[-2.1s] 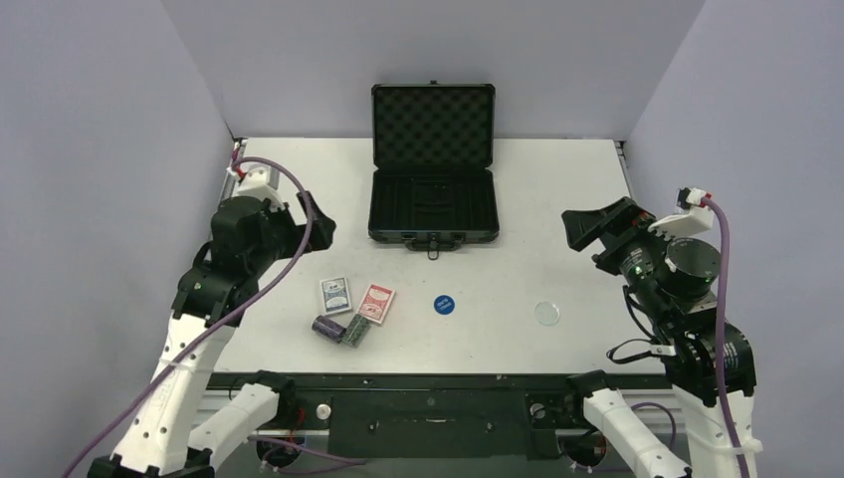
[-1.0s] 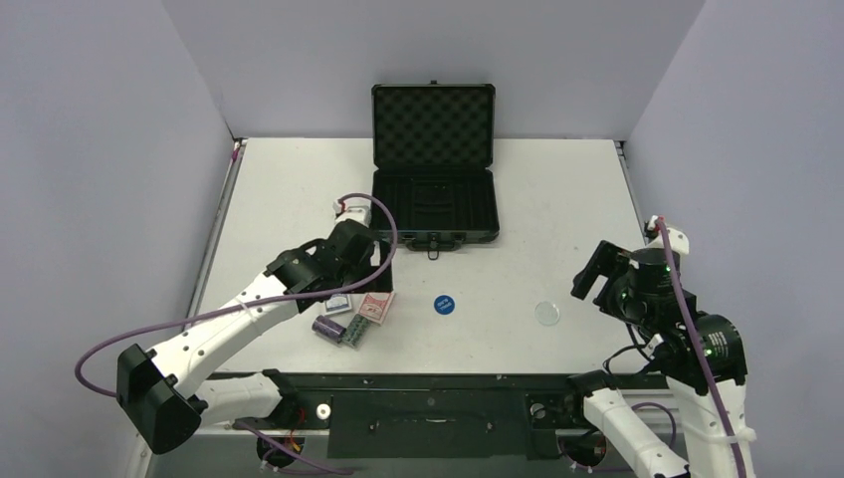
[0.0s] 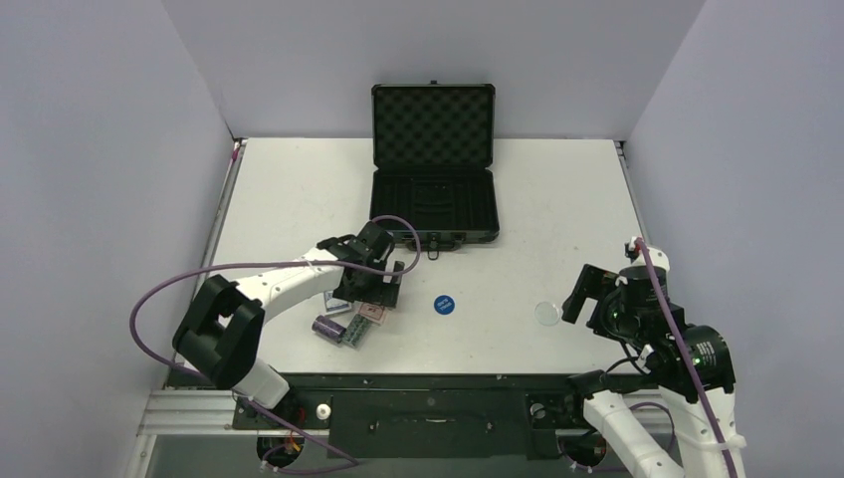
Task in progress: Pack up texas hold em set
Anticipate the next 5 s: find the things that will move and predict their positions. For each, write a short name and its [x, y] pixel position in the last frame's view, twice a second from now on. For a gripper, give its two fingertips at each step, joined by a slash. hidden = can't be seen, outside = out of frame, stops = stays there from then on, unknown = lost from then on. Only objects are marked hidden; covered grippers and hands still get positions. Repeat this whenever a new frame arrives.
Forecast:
black poker case: [434, 165] [434, 165] [434, 165] [434, 165] [434, 165] [434, 165] [433, 164] [429, 161] [428, 162] [434, 178] [440, 194]
red card deck: [377, 304] [377, 304] [377, 302] [375, 288] [363, 281] [344, 298] [342, 298] [342, 294] [348, 284] [370, 266] [399, 257]
left gripper: [393, 306]/[351, 300] [396, 308]/[353, 300] [393, 304]/[360, 297] [392, 291]/[357, 283] [379, 284]/[346, 279] [360, 298]/[327, 294] [357, 298]/[324, 294] [357, 294]/[324, 290] [363, 285]/[330, 281] [384, 266]/[353, 263] [413, 254]/[383, 254]
right gripper: [566, 318]/[597, 331] [563, 318]/[595, 330] [555, 307]/[587, 318] [536, 282]/[568, 296] [512, 246]/[539, 270] [497, 215]/[510, 240] [495, 216]/[502, 236] [493, 217]/[498, 231] [493, 219]/[496, 233] [502, 237]/[507, 250] [508, 255]/[522, 274]

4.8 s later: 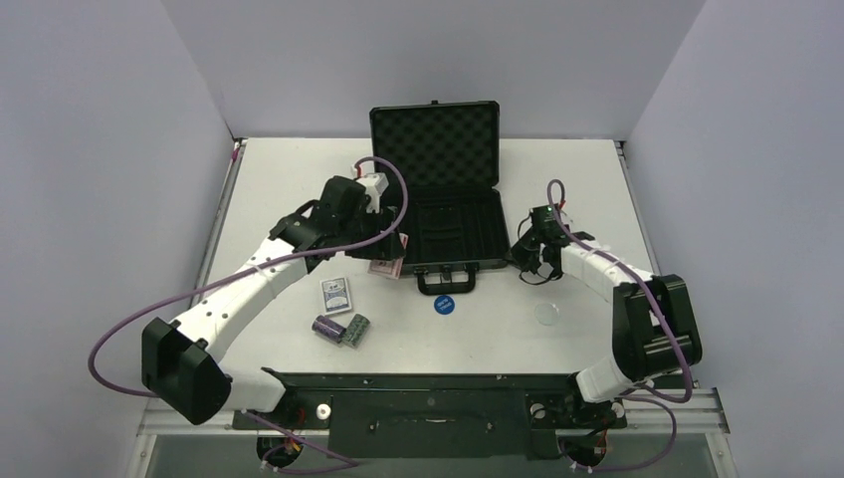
red card deck: [388, 259] [414, 252] [426, 240] [444, 203] [452, 198] [447, 209] [443, 212] stops
left gripper: [402, 257]/[372, 255] [428, 247]/[399, 252] [435, 227]/[413, 247] [446, 185]/[430, 216] [452, 181]/[439, 213] [446, 193]/[436, 223] [442, 195]/[435, 227] [442, 194]/[436, 233] [435, 188]/[431, 242] [373, 185]/[341, 238] [331, 244]/[293, 271]
right gripper: [510, 251]/[516, 264] [508, 262]/[533, 286] [528, 262]/[557, 284] [550, 261]/[579, 281] [563, 272]/[591, 291] [565, 276]/[592, 295] [561, 275]/[588, 294] [558, 275]/[586, 294] [561, 279]/[589, 298] [549, 266]/[579, 282] [509, 246]/[536, 255]

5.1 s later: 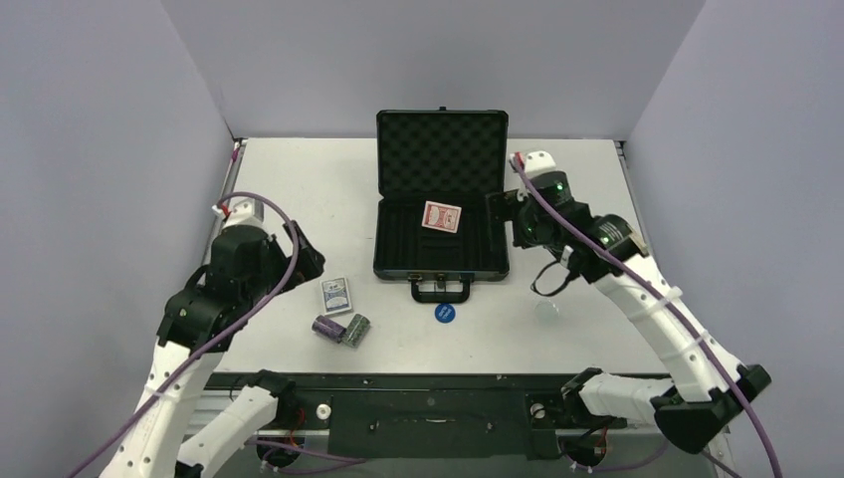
left gripper: [322, 268]/[285, 285] [318, 306]/[278, 321] stops
right gripper: [494, 239]/[520, 246] [431, 215]/[456, 231] [414, 212]/[437, 224] [411, 213]/[430, 224] [410, 222]/[427, 231] [410, 223]/[427, 232] [413, 226]/[430, 234] [419, 226]/[437, 233] [418, 221]/[439, 229] [411, 215]/[436, 225] [418, 201]/[445, 210]

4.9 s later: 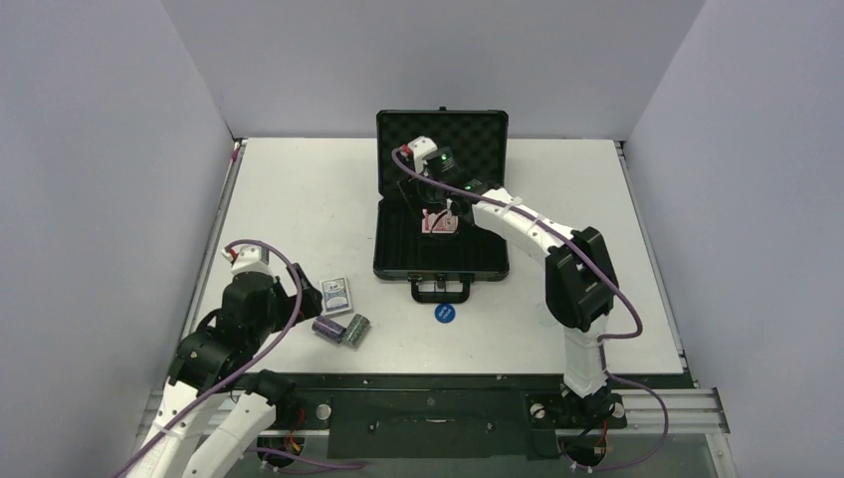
left gripper: [320, 310]/[281, 325] [319, 310]/[280, 325] [319, 310]/[280, 325] [319, 310]/[280, 325] [320, 310]/[281, 325] [320, 310]/[281, 325] [323, 311]/[283, 326] [330, 314]/[290, 325] [342, 306]/[299, 317] [350, 303]/[304, 312] [351, 305]/[292, 316]
right gripper: [406, 205]/[437, 211] [453, 192]/[471, 205] [447, 202]/[463, 212] [445, 203]/[459, 214] [439, 210]/[454, 218] [427, 215]/[445, 222] [407, 232]/[439, 243] [442, 256]/[493, 265] [483, 285]/[540, 288] [491, 298]/[549, 299] [493, 298]/[551, 299]

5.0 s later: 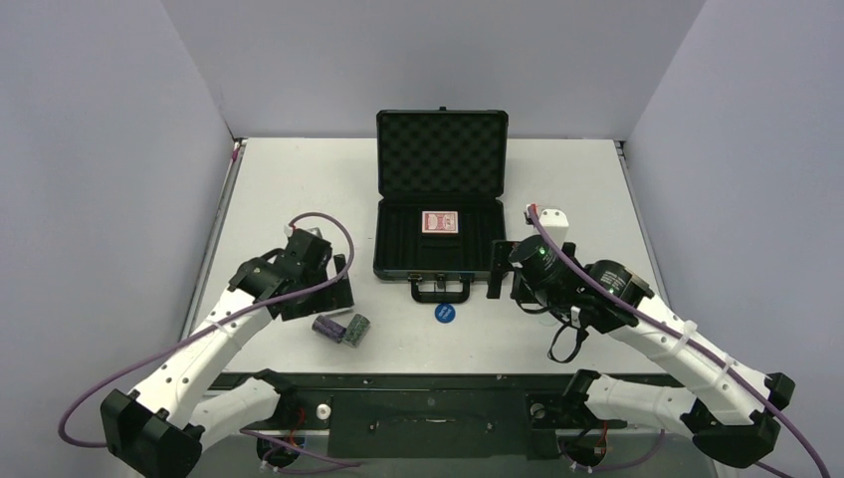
blue card deck: [336, 294] [336, 294] [336, 295] [334, 295] [334, 291] [339, 262] [368, 245] [437, 243] [449, 243] stops
left gripper: [351, 305]/[290, 317] [352, 295]/[293, 310] [358, 291]/[302, 304] [356, 293]/[305, 304] [352, 288]/[308, 298] [354, 260]/[316, 269] [379, 233]/[347, 255] [444, 229]/[421, 256] [451, 227]/[438, 257] [446, 233]/[439, 266] [446, 223]/[435, 269]
right gripper: [493, 297]/[551, 298] [484, 296]/[542, 297] [478, 291]/[534, 292] [479, 292]/[536, 293] [480, 293]/[537, 294] [482, 284]/[540, 286] [507, 261]/[556, 272] [531, 251]/[571, 268] [538, 258]/[576, 274] stops

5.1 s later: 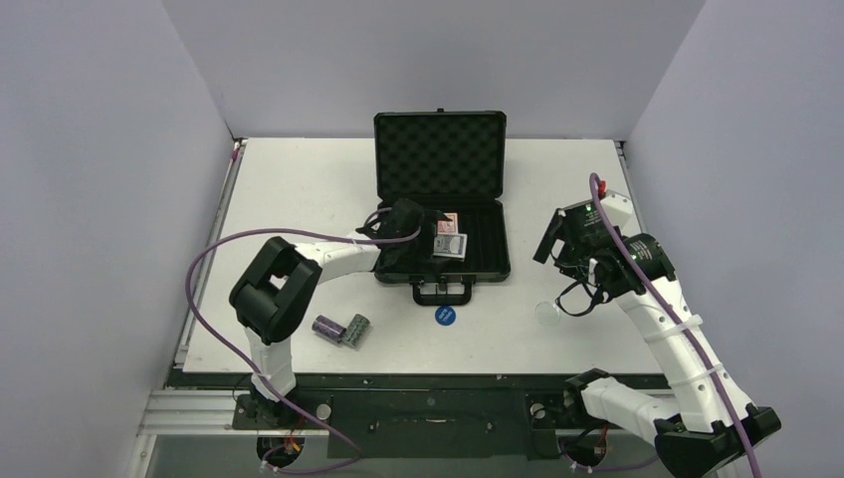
blue card deck: [448, 246] [448, 244] [448, 244] [448, 244] [448, 244] [448, 244] [448, 244] [446, 247] [443, 250] [441, 254] [437, 259]
left gripper: [446, 219]/[434, 269] [439, 211]/[431, 265] [386, 202]/[367, 246] [321, 252]/[290, 281] [310, 288]/[282, 317] stops
right gripper: [538, 260]/[576, 276] [537, 259]/[575, 275] [511, 244]/[549, 260] [462, 230]/[494, 244] [446, 225]/[472, 233] [455, 220]/[479, 229] [452, 226]/[480, 236] [447, 228]/[474, 238] [443, 232]/[470, 241] [441, 235]/[467, 246] [436, 240]/[463, 251]

